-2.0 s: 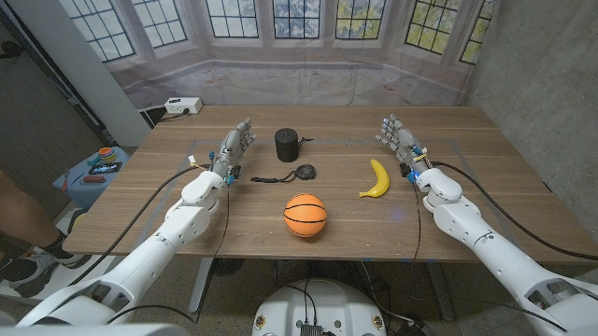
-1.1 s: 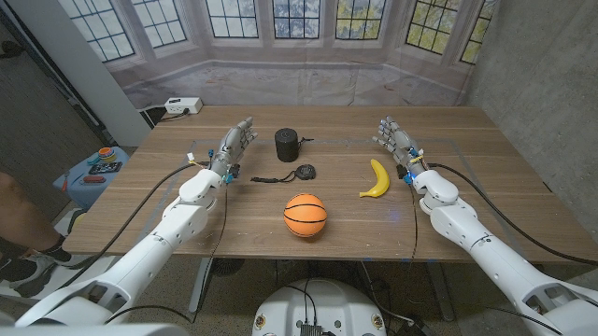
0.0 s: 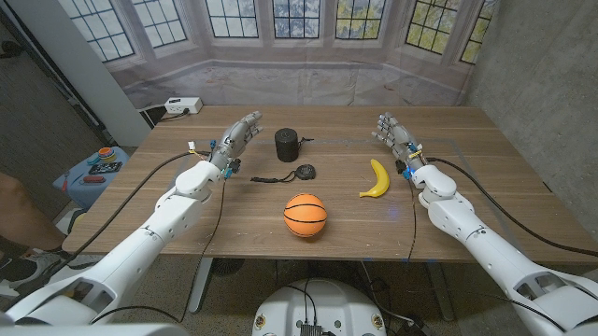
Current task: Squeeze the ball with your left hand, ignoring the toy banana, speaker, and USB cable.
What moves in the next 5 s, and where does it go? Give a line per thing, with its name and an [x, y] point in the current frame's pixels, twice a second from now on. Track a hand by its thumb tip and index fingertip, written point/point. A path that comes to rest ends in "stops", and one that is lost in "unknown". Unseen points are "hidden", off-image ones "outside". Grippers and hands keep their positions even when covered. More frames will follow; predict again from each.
left robot hand: [262, 129]/[260, 113] [264, 127]/[263, 110] [268, 127]/[269, 109] [273, 125]/[274, 107] [279, 123]/[282, 106] [287, 122]/[290, 106] [291, 131]/[295, 113] [293, 137]/[301, 117] [298, 142]/[307, 121] [297, 149]/[310, 126] [294, 154]/[311, 129]
right robot hand: [372, 133]/[386, 113] [374, 132]/[388, 112] [375, 131]/[389, 110] [376, 130]/[390, 109] [377, 130]/[390, 109] [377, 129]/[390, 109] [377, 130]/[391, 110] [379, 131]/[393, 111] [384, 132]/[397, 112] [386, 133]/[399, 113] [388, 134]/[399, 114]

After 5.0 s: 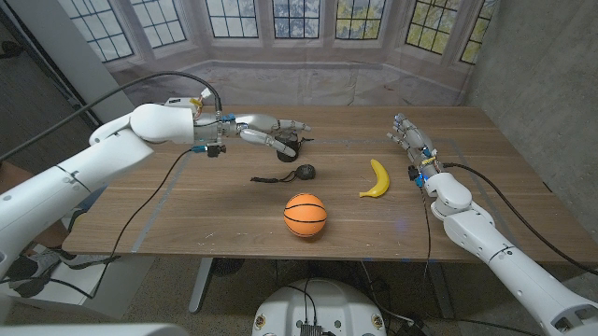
left robot hand: [294, 154]/[311, 129] [292, 160]/[314, 133] [290, 170]/[314, 142] [288, 181]/[316, 151] [287, 190]/[318, 160] [286, 198]/[321, 168] [284, 205]/[323, 175] [283, 210]/[326, 179] [282, 214]/[327, 187] [282, 218]/[327, 192] [281, 222]/[326, 197]
right robot hand: [388, 134]/[399, 114] [388, 136]/[399, 115] [387, 139]/[398, 117] [387, 141]/[398, 120] [388, 143]/[399, 122] [389, 145]/[399, 125] [390, 147]/[400, 127] [390, 150]/[400, 130] [392, 151]/[401, 132] stops

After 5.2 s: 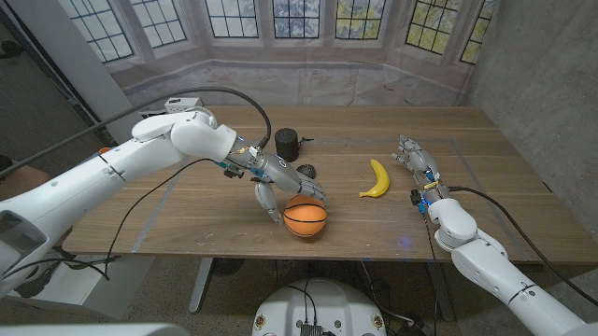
left robot hand: [281, 224]/[326, 199] [282, 227]/[327, 203] [283, 228]/[327, 205] [284, 229]/[327, 206] [285, 230]/[328, 206] [287, 229]/[329, 204] [289, 229]/[330, 206] [292, 230]/[331, 207] [297, 228]/[332, 208] stops
right robot hand: [392, 155]/[402, 135] [392, 156]/[402, 136] [392, 157]/[402, 138] [391, 159]/[401, 139] [391, 160]/[401, 141] [390, 162]/[401, 142] [390, 164]/[401, 145] [390, 166]/[401, 147] stops

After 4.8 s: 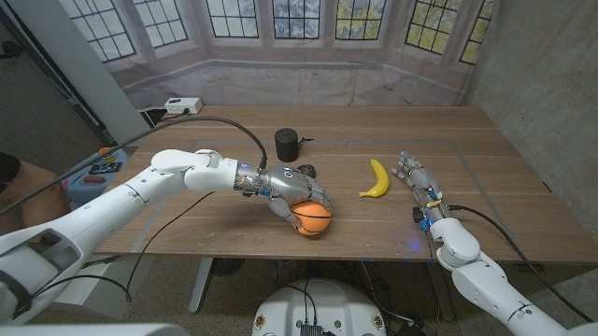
small orange basketball: [309, 214] [309, 214] [309, 212] [310, 210] [311, 208] [312, 205] [315, 198] [319, 188] [324, 176] [330, 162] [336, 152]
left robot hand: [299, 227]/[331, 209] [300, 226]/[330, 209] [299, 224]/[330, 207] [300, 222]/[331, 205] [301, 220]/[331, 203] [303, 216]/[332, 200] [306, 209]/[334, 191] [311, 198]/[338, 178] [318, 185]/[341, 162] [325, 171]/[345, 146] [331, 159]/[348, 133]
right robot hand: [392, 170]/[403, 151] [391, 171]/[403, 152] [391, 171]/[403, 152] [394, 169]/[406, 151] [394, 168]/[407, 150] [396, 168]/[409, 149] [398, 165]/[411, 145] [400, 161]/[413, 140] [402, 157]/[416, 136] [404, 154]/[418, 133] [408, 155]/[422, 133]

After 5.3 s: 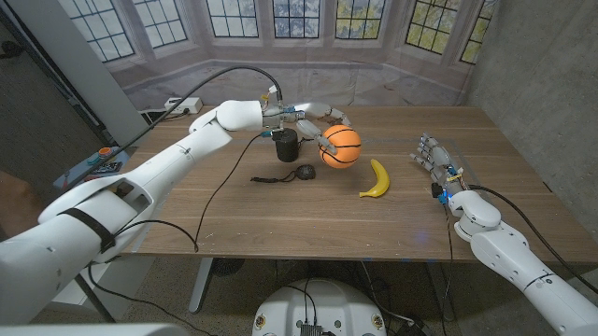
small orange basketball: [339, 147] [345, 138] [349, 130] [349, 128] [350, 125] [350, 126] [350, 126] [350, 128] [349, 130] stops
left robot hand: [335, 152]/[350, 125] [341, 142]/[351, 116] [344, 130]/[351, 107] [343, 125]/[347, 107] [343, 120]/[342, 106] [342, 120]/[340, 108] [341, 121]/[338, 111] [340, 122]/[336, 114] [338, 125]/[335, 119] stops
right robot hand: [410, 155]/[424, 133] [408, 155]/[422, 133] [405, 154]/[419, 133] [403, 154]/[417, 133] [402, 154]/[415, 133] [400, 154]/[413, 133] [398, 155]/[410, 134] [396, 155]/[408, 134] [394, 156]/[406, 134] stops

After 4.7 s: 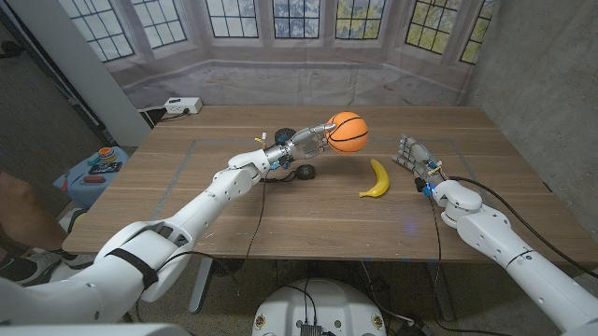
small orange basketball: [347, 133] [347, 131] [347, 131] [344, 131] [340, 132] [336, 133] [329, 134] [322, 135] [317, 135] stops
left robot hand: [335, 125]/[333, 122] [334, 124]/[332, 122] [333, 122]/[332, 122] [331, 124]/[329, 123] [329, 126]/[327, 123] [326, 127]/[323, 123] [321, 128]/[318, 125] [315, 128]/[311, 126] [310, 129]/[306, 127] stops
right robot hand: [392, 159]/[403, 134] [392, 159]/[402, 134] [390, 158]/[401, 134] [388, 158]/[399, 134] [387, 158]/[397, 134] [385, 159]/[395, 134] [383, 158]/[391, 134] [378, 158]/[387, 135] [376, 158]/[385, 135] stops

